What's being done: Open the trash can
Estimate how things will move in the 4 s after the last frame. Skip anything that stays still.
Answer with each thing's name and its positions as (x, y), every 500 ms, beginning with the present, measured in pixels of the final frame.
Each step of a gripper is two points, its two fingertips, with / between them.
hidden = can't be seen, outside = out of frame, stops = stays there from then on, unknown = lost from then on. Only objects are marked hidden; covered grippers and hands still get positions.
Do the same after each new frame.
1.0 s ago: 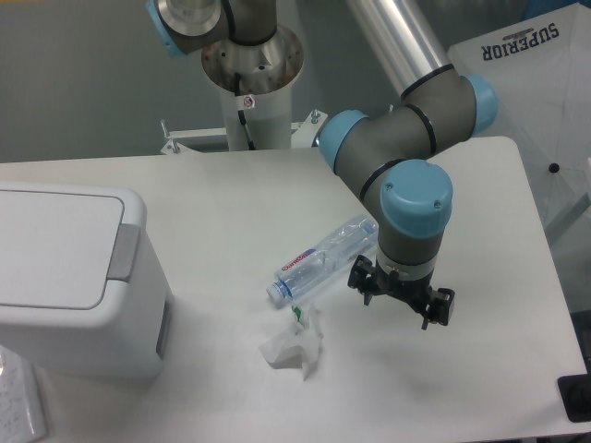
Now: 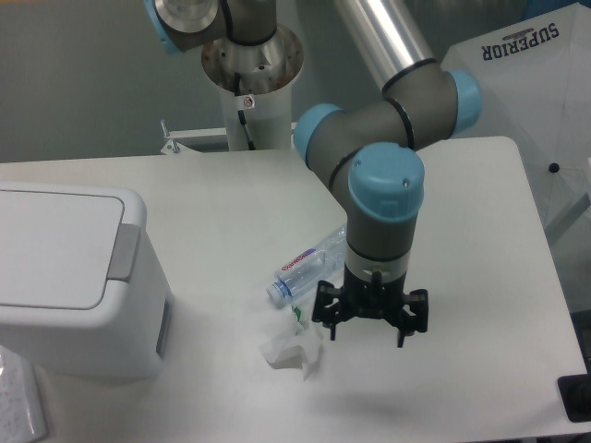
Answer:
gripper: (405, 347)/(342, 344) (340, 336)/(269, 329) (223, 294)/(147, 274) (194, 282)/(122, 260) (192, 291)/(122, 270) (192, 291)/(122, 270) (214, 293)/(136, 271) (318, 301)/(257, 282) (390, 302)/(335, 282)

